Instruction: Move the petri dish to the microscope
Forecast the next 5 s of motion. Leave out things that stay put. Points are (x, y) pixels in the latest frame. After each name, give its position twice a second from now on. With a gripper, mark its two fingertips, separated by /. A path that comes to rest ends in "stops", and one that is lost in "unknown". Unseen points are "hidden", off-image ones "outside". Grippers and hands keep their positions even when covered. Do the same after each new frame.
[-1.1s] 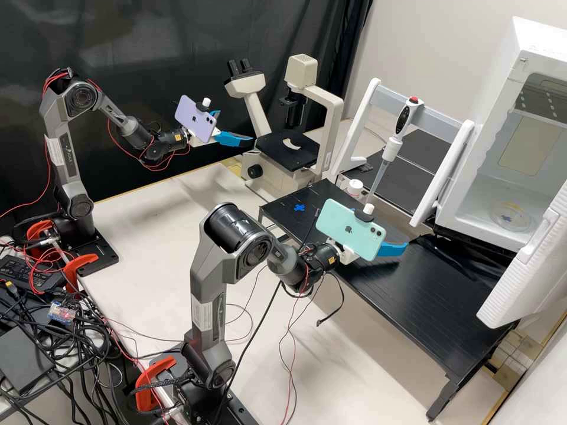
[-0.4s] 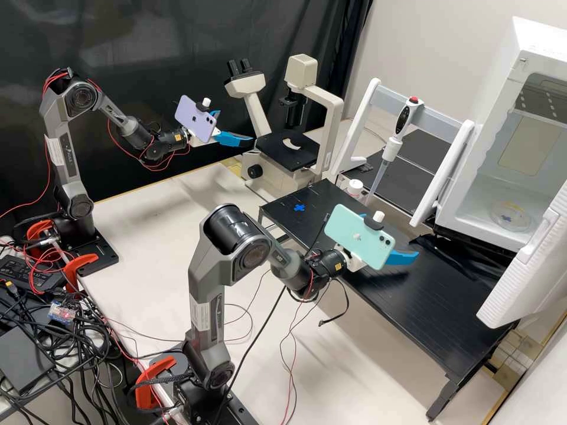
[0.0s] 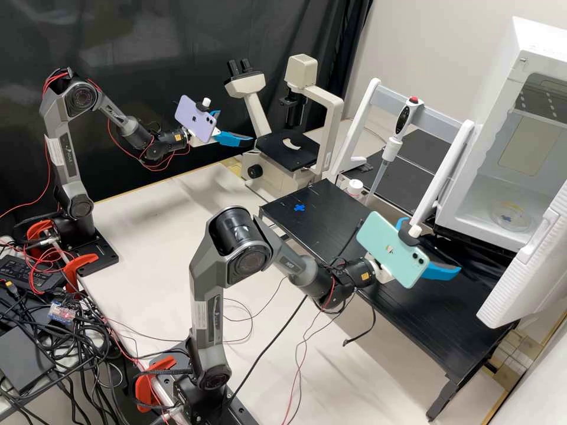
clear petri dish: (511, 217) (511, 217) (511, 217) (511, 217) (511, 217) (511, 217) (511, 217) (512, 218) (513, 223) (505, 234) (479, 225)
robot's right gripper: (457, 270)/(413, 224) (511, 271)/(468, 221) (542, 235)/(492, 193) (545, 227)/(494, 190) (534, 234)/(485, 199) (525, 232)/(493, 209) (526, 233)/(494, 210) (528, 235)/(495, 213) (527, 243)/(495, 219) (528, 251)/(494, 225) (503, 239)/(469, 213)

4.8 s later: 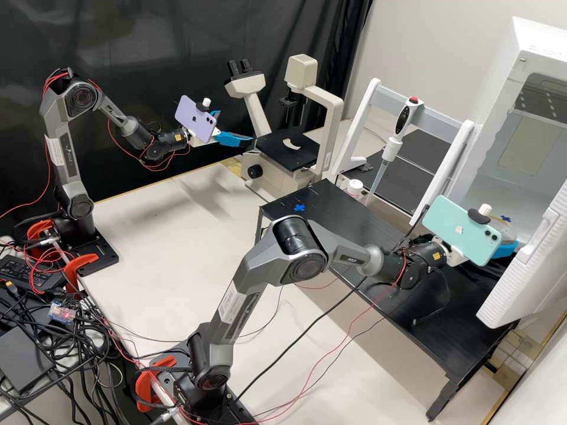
clear petri dish: (494, 231) (455, 215) (372, 177) (314, 156) (293, 149) (288, 146) (290, 144) stops
robot's right gripper: (516, 245)/(481, 220) (480, 232)/(445, 205) (390, 182)/(354, 168) (329, 155)/(295, 150) (310, 150)/(278, 147) (302, 148)/(272, 146) (299, 151)/(270, 146) (305, 155)/(277, 149) (316, 159)/(273, 151) (311, 156)/(266, 149) (297, 156)/(251, 154)

